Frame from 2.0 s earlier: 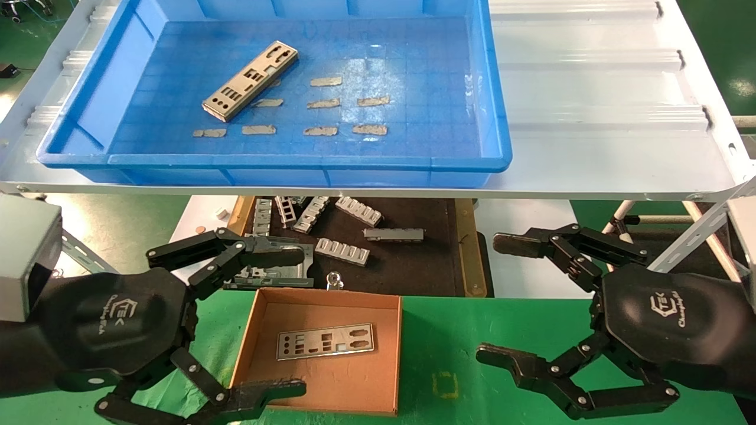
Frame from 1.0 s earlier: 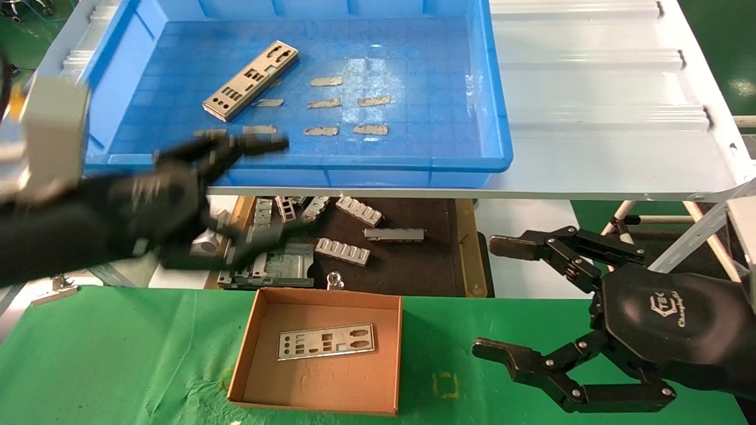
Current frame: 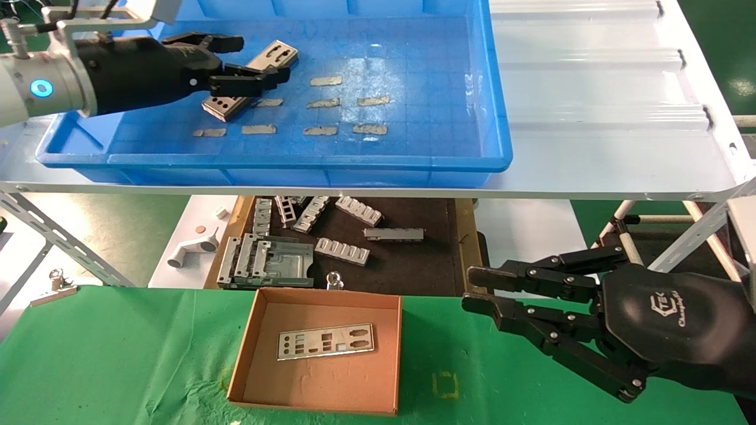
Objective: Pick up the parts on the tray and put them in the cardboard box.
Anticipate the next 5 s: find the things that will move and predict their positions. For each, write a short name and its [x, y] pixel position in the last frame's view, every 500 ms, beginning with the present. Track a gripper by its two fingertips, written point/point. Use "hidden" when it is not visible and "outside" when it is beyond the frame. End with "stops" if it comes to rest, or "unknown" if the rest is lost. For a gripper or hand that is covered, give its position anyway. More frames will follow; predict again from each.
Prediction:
metal I/O shield plate: [250, 78] [250, 78] [250, 78] [250, 78] [249, 73] [245, 38] [256, 88] [286, 315] [300, 351] [325, 331] [327, 331]
left gripper: [243, 42]/[289, 74] [241, 44]/[288, 76] [242, 45]/[286, 74] [251, 51]/[282, 69] [256, 47]/[279, 62] [260, 9]/[280, 25] [279, 52]/[290, 91] [295, 282]/[291, 338] [329, 330]/[326, 371] [340, 312]/[342, 347] [342, 307]/[346, 350]

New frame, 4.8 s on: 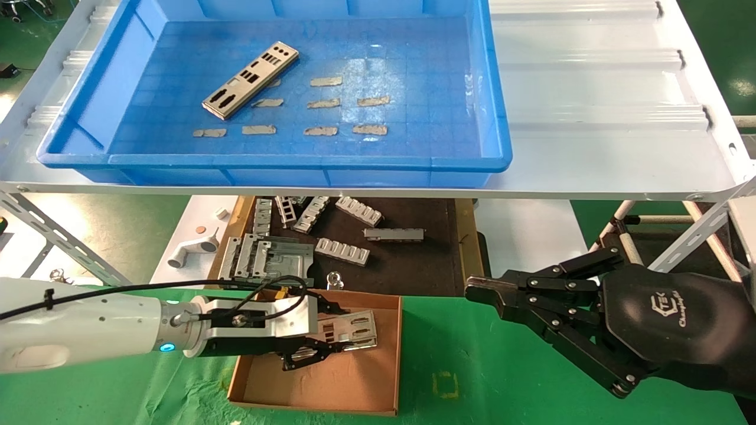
left gripper: [341, 311]/[345, 346] [343, 302]/[349, 357] [341, 284]/[351, 355] [337, 266]/[351, 351] [324, 257]/[336, 358] [310, 254]/[314, 378] [303, 256]/[302, 393] [304, 256]/[304, 390] stops
right gripper: [465, 284]/[464, 293] [465, 284]/[464, 293] [470, 272]/[464, 306] [476, 258]/[465, 324] [488, 245]/[472, 346] [494, 242]/[477, 353] stops

